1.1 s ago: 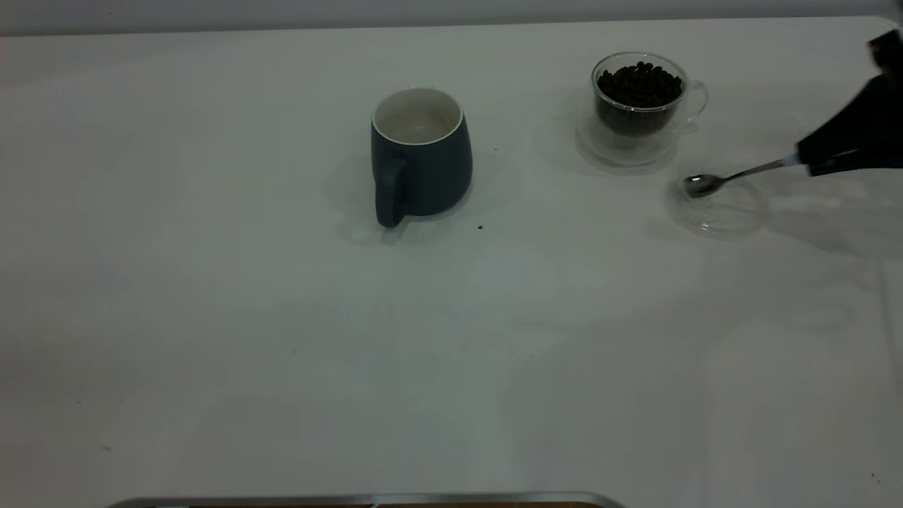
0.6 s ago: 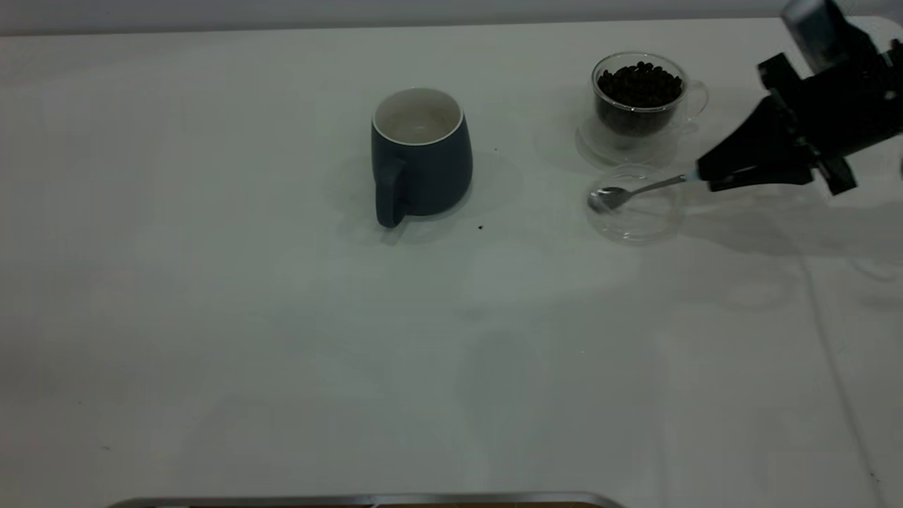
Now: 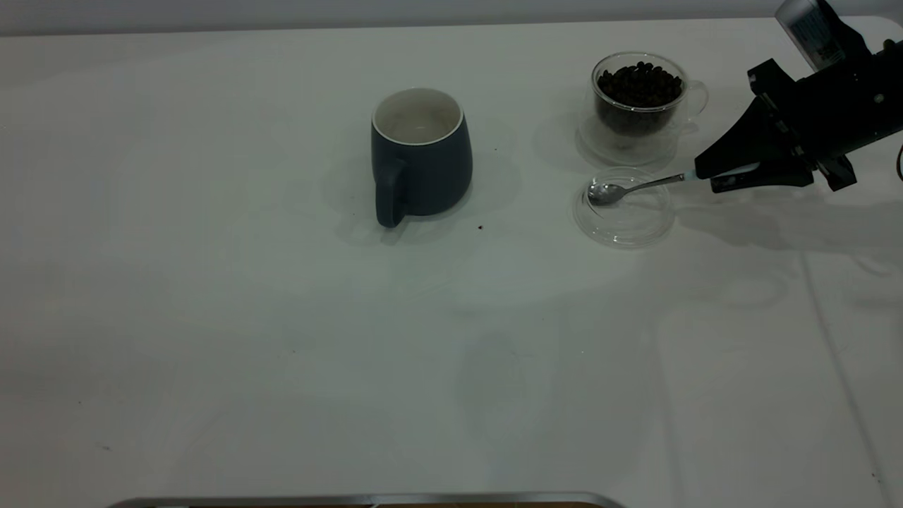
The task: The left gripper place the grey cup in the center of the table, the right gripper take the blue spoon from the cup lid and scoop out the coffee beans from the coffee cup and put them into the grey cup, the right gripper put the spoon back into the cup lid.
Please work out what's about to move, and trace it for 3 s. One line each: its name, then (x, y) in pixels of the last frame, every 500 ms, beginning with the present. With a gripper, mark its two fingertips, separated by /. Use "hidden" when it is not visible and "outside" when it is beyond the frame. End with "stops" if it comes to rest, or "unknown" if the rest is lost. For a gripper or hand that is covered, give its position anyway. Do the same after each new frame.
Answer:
metal spoon with blue handle: (670, 182) (667, 198) stops
robot's right gripper: (697, 176)/(708, 188) (706, 196)/(737, 218) (739, 144)/(784, 160) outside outside outside outside

